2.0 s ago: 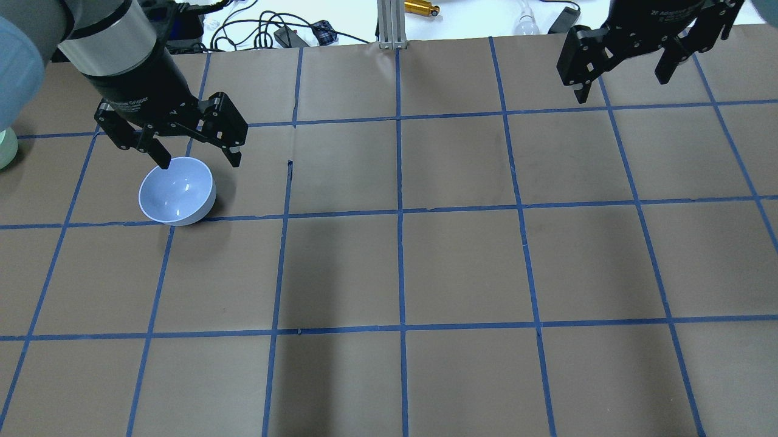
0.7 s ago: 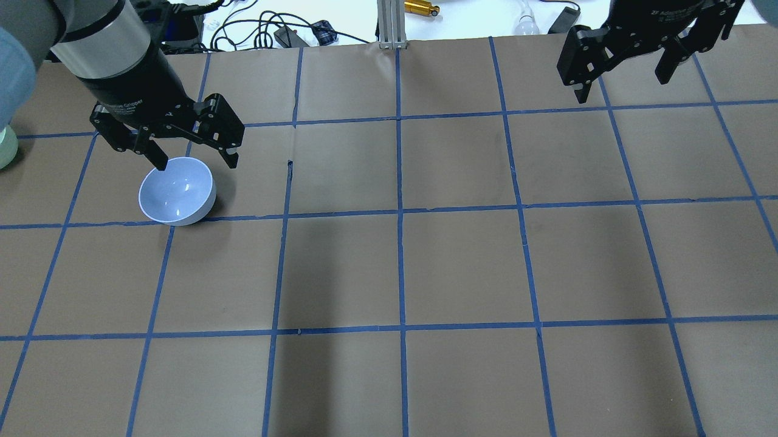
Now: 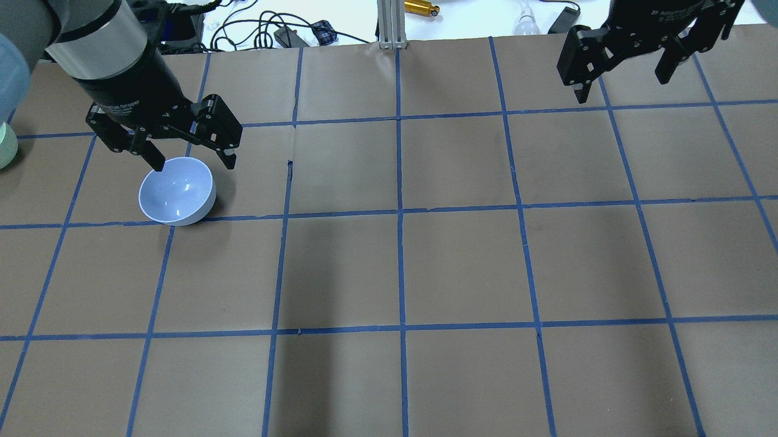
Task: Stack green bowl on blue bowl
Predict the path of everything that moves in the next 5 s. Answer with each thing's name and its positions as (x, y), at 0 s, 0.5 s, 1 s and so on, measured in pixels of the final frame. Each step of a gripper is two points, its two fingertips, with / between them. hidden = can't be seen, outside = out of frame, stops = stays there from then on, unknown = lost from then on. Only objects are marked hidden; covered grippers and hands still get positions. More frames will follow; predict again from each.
robot's left gripper: (165, 166)/(230, 163) (167, 166)/(232, 163) (167, 162)/(231, 160) (156, 156)/(218, 160) (69, 143)/(114, 160) outside/(26, 160) outside outside outside outside outside

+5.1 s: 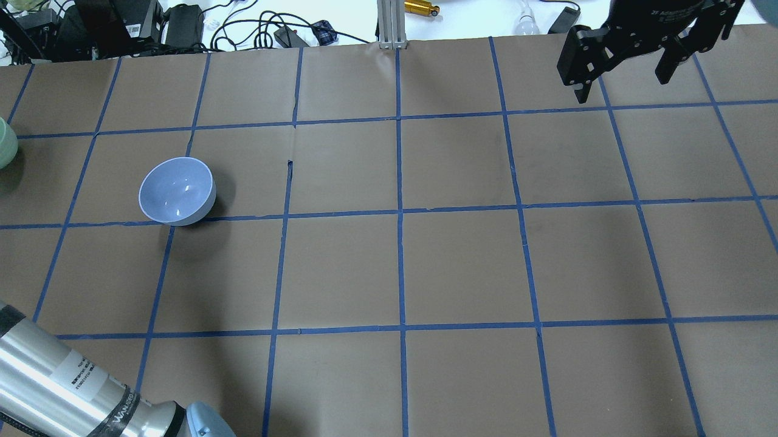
green bowl: (5, 144) (5, 144) (5, 144) (5, 144) (4, 143) (3, 142) (2, 142) (1, 136) (7, 120) (23, 99) (65, 91)
robot's left gripper: outside outside outside outside outside outside outside outside outside (17, 126)/(18, 128) (86, 112)/(87, 113)

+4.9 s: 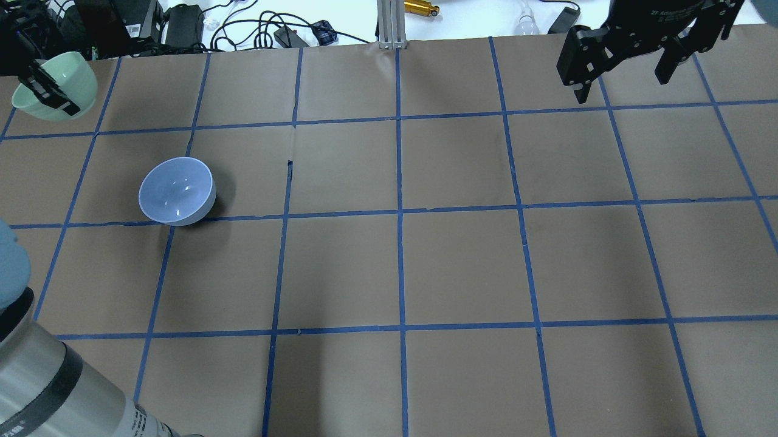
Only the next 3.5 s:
green bowl: (56, 87) (104, 109) (132, 136) (151, 162) (167, 181) (174, 187) stops
robot's left gripper: (73, 112)/(74, 113) (130, 128)/(131, 129) (163, 159)/(165, 160) (183, 186)/(185, 187) (186, 190)/(191, 193) (174, 167)/(204, 183) (156, 140)/(206, 149) (175, 130)/(237, 129)

